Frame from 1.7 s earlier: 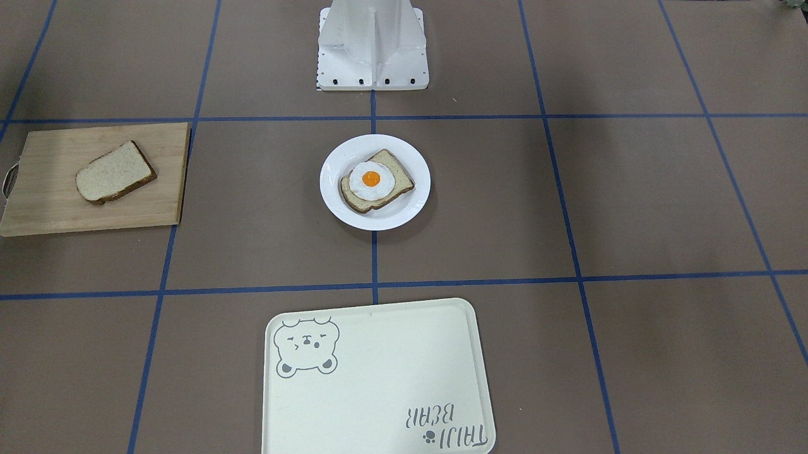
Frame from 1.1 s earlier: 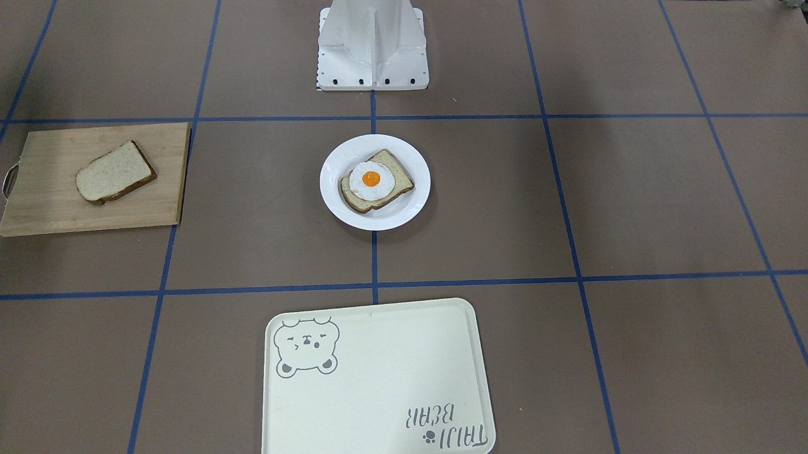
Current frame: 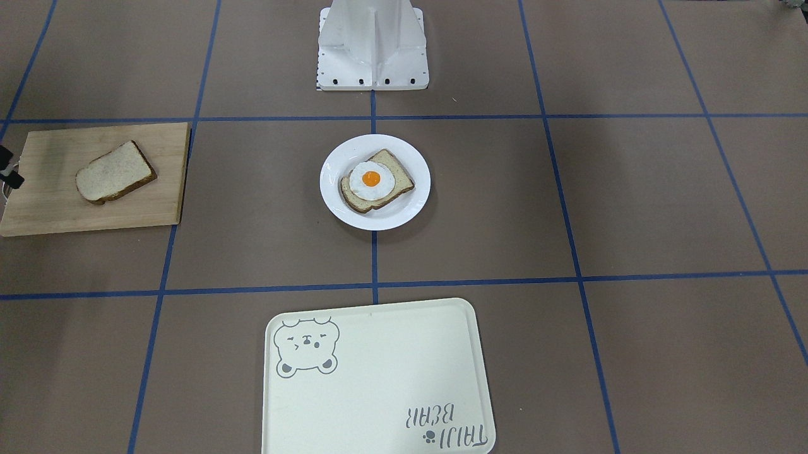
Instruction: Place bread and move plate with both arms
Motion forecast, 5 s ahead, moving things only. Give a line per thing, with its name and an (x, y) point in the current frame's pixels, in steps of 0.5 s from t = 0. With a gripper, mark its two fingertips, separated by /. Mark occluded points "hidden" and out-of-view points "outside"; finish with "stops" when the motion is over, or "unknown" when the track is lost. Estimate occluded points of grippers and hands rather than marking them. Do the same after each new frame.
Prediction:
plain bread slice: (116, 173) (116, 173) (116, 173) (116, 173) (117, 173) (117, 172) (114, 170) (109, 167) (163, 165) (224, 164) (289, 163)
robot's right gripper: (35, 187)/outside (69, 182)/(28, 194) (88, 186)/(61, 196) (94, 184)/(70, 193) (93, 186)/(79, 191) (88, 186)/(84, 188) (83, 180)/(80, 181) (67, 162)/(66, 163) (90, 151)/(89, 151) (169, 154)/(168, 155) (302, 146)/(301, 147)

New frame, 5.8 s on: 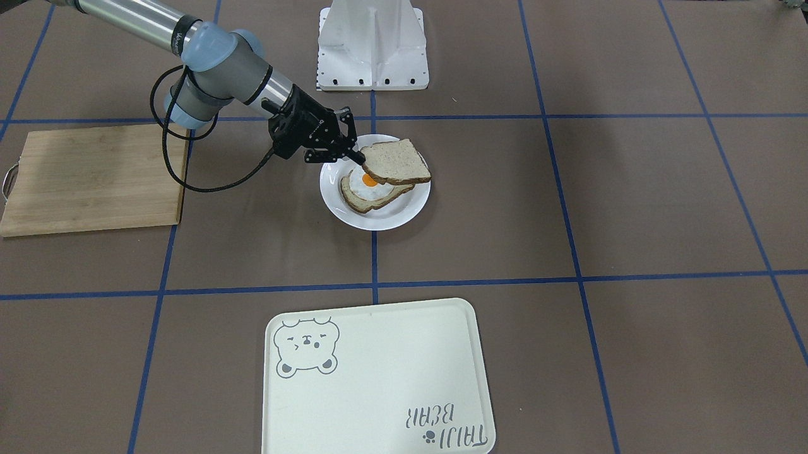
plain bread slice: (395, 163) (390, 166) (383, 173) (382, 179) stops
robot's left gripper: outside outside outside outside outside (730, 176)/(687, 151) (583, 170)/(552, 147) (498, 156)/(471, 139) (449, 154)/(425, 140) (419, 161)/(405, 154) (414, 166)/(401, 160)
robot's right gripper: (365, 162)/(364, 163) (359, 169)/(358, 170) (350, 175)/(346, 179) (327, 186)/(297, 208) (216, 251)/(171, 261) (22, 247)/outside outside outside stops

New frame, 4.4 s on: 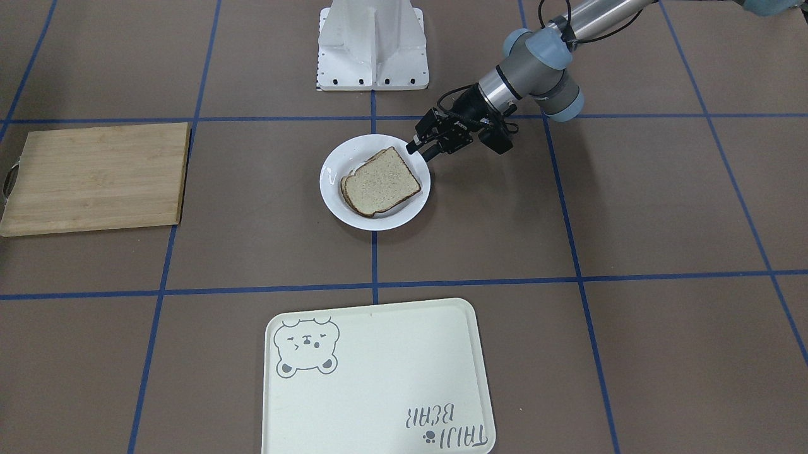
plain bread slice: (381, 183) (380, 184) (376, 184) (368, 180) (363, 202) (362, 239) (375, 321) (385, 387) stops
white round plate: (375, 182) (373, 182) (371, 182) (366, 179) (358, 202) (355, 238) (368, 319) (378, 384) stops
bread slice with fried egg: (376, 182) (375, 182) (372, 182) (367, 179) (360, 201) (357, 235) (368, 316) (377, 382) stops
robot's left gripper: (423, 159)/(408, 151) (415, 165)/(401, 158) (412, 168)/(400, 163) (402, 161)/(401, 160) (392, 153)/(391, 153) (389, 207)/(388, 207) (406, 312)/(405, 312) (398, 331)/(397, 332) (424, 295)/(404, 300) (503, 247)/(463, 245) (667, 228)/(615, 219)

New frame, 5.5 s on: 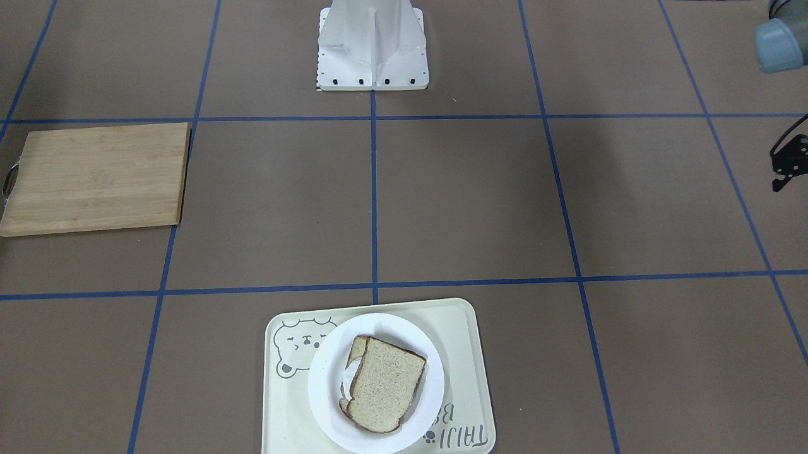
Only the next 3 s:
robot's left gripper: outside/(774, 189) outside outside stops

